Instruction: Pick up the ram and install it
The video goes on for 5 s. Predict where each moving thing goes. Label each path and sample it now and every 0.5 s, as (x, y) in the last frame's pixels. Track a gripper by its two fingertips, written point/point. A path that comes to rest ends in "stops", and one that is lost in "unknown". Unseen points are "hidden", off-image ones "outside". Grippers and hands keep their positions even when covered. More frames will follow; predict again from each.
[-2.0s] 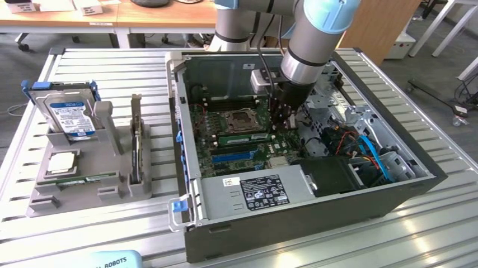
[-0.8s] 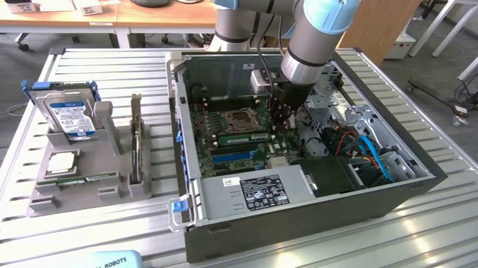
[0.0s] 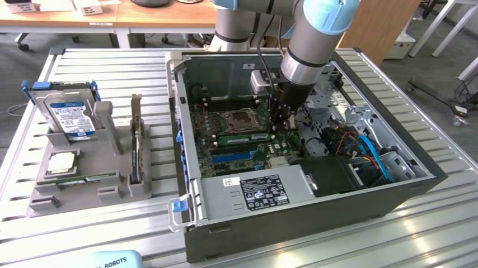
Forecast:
gripper: (271, 132)/(271, 132) (271, 132)/(271, 132) (271, 132)/(271, 132) (271, 131)/(271, 132) (272, 128)/(272, 128) (274, 125)/(274, 125) (274, 122)/(274, 122) (273, 123)/(273, 123) (266, 123)/(266, 123) (260, 124)/(260, 124) (253, 125)/(253, 125)

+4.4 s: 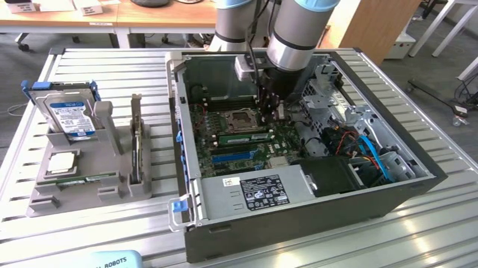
gripper: (261, 124)/(261, 124) (255, 124)/(255, 124) (248, 125)/(248, 125) (244, 126)/(244, 126) (238, 128)/(238, 128) (238, 128)/(238, 128) (238, 129)/(238, 129) (237, 130)/(237, 130) stops

